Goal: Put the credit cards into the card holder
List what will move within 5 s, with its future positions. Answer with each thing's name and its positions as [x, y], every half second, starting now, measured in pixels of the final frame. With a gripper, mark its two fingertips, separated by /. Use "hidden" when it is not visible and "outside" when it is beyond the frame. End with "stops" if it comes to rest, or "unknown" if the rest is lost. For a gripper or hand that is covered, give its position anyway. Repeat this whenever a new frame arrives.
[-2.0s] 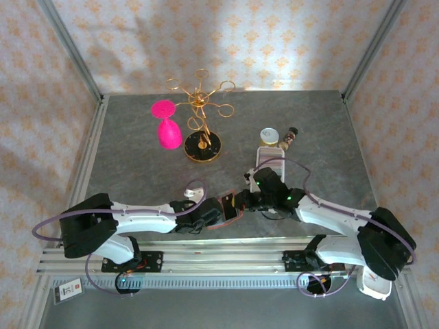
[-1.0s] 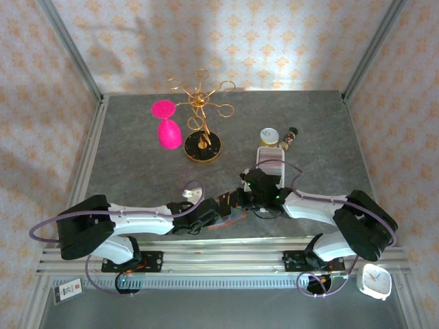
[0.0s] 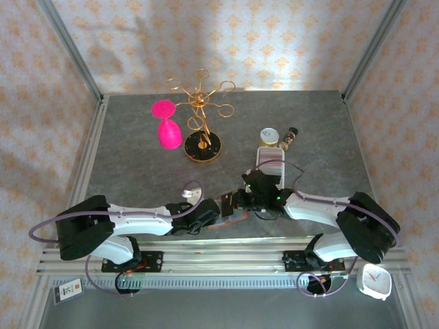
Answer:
black credit card: [227, 204] [226, 206] [227, 209] [226, 209] [225, 210] [225, 212] [217, 214] [214, 215] [217, 214] stops
robot's right gripper: [232, 201]/[232, 201] [231, 201]/[231, 201] [232, 206]/[232, 206] [232, 206]/[232, 206] [230, 207]/[230, 207] [229, 209]/[229, 209] [221, 211]/[221, 211] [220, 205]/[226, 206] [228, 208]/[229, 208] stops

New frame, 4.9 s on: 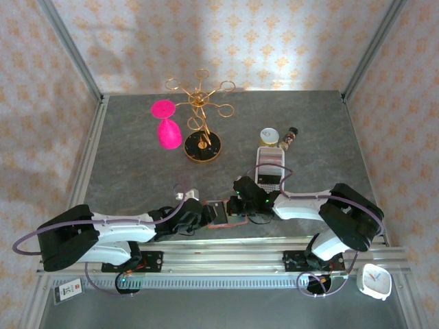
orange card holder: [226, 214] [223, 213] [215, 214] [208, 214] stops
black credit card: [219, 213] [214, 213] [206, 213] [200, 213] [199, 213] [199, 213] [198, 213] [198, 213] [198, 213] [198, 213] hidden
robot's left gripper: [209, 215]/[215, 212] [211, 211]/[212, 211] [200, 212]/[200, 212] [193, 212]/[193, 212] stops
robot's right gripper: [228, 208]/[229, 208] [230, 208]/[230, 208] [230, 195]/[235, 196] [225, 203]/[235, 203] [222, 207]/[229, 206] [227, 206]/[229, 206] [226, 204]/[230, 204] [221, 205]/[230, 204] [223, 207]/[230, 206] [228, 205]/[230, 205] [229, 205]/[229, 205]

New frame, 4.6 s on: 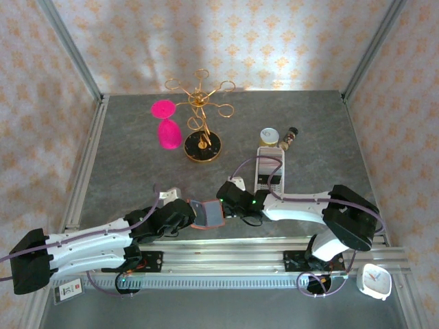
orange card holder: [206, 214] [210, 215] [213, 215] stops
robot's left gripper: [192, 212]/[193, 212] [192, 212]/[194, 211] [206, 207]/[212, 204] [213, 211]/[216, 210] [212, 215]/[212, 215] stops
robot's right gripper: [228, 205]/[230, 204] [229, 206]/[230, 206] [233, 210]/[233, 210] [233, 209]/[233, 209] [229, 209]/[229, 209] [225, 211]/[225, 211] [222, 213]/[222, 213] [220, 211]/[220, 211] [220, 205]/[228, 205] [226, 209]/[236, 209] [223, 213]/[228, 213]

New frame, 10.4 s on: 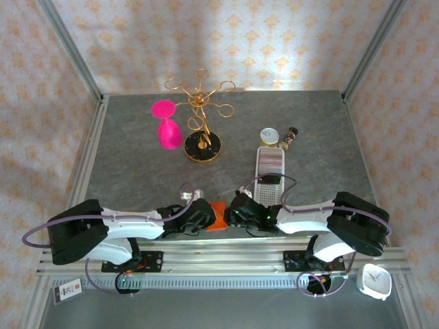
robot's right gripper: [225, 215]/[228, 215] [226, 215]/[230, 215] [225, 215]/[228, 216] [226, 216]/[228, 216] [226, 216]/[227, 216] [225, 215]/[227, 215] [222, 211]/[226, 211] [216, 205]/[224, 206] [220, 208]/[223, 208] stops

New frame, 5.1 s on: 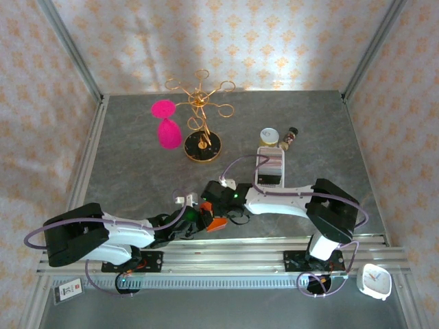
robot's right gripper: [220, 209]/[223, 209] [219, 210]/[225, 209] [222, 209]/[223, 209] [223, 209]/[223, 209] [220, 209]/[222, 209] [219, 209]/[222, 210] [217, 209]/[223, 210] [214, 206]/[220, 207] [216, 203]/[220, 204] [230, 209]/[231, 210] [224, 210]/[226, 210]

